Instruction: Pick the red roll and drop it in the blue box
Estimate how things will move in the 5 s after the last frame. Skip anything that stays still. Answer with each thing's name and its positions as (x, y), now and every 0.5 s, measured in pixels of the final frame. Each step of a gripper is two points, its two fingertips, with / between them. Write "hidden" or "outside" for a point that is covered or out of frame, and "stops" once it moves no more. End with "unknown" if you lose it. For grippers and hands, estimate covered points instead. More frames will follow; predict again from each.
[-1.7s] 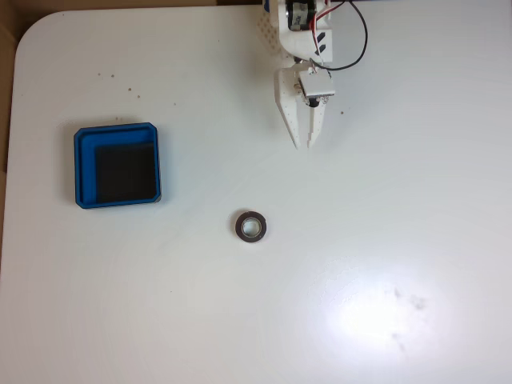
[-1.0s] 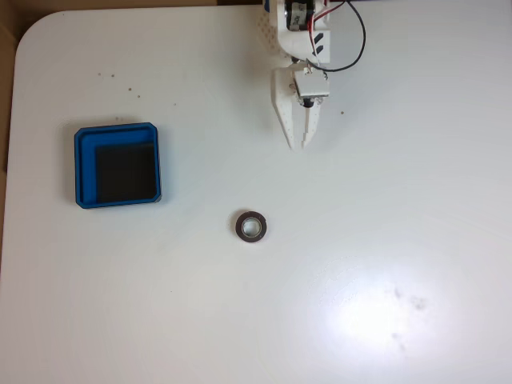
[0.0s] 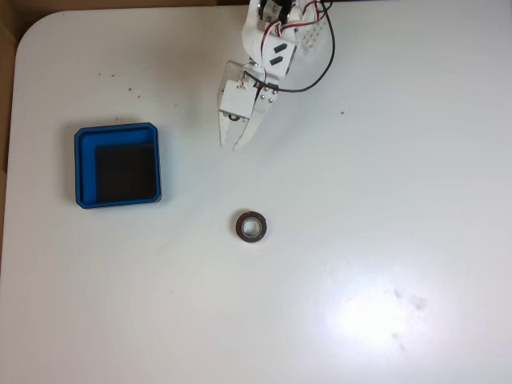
red tape roll: (251, 227) (251, 227) (251, 227) (251, 227) (251, 227) (251, 227) (251, 227) (251, 227) (252, 226) (252, 220) (241, 220)
gripper: (224, 151)/(224, 151) (233, 188)/(233, 188) (240, 216)/(240, 216) (240, 232)/(254, 239) (238, 231)/(252, 239) (226, 226)/(239, 234) (227, 230)/(239, 240) (228, 230)/(239, 239) (229, 228)/(241, 238) (231, 226)/(242, 235) (228, 224)/(229, 225)

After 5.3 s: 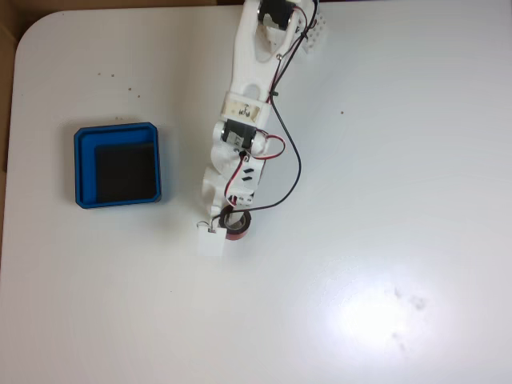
red tape roll: (234, 222) (185, 204) (143, 179) (116, 156) (114, 152) (115, 155) (118, 167) stops
gripper: (218, 226)/(218, 227) (167, 206)/(167, 207) (116, 170)/(116, 171) (97, 149)/(97, 150) (97, 144)/(97, 144) (96, 144)/(97, 148) (89, 139)/(90, 148) (120, 92)/(123, 99) (175, 91)/(180, 97) (206, 118)/(213, 122) (267, 144)/(276, 146)

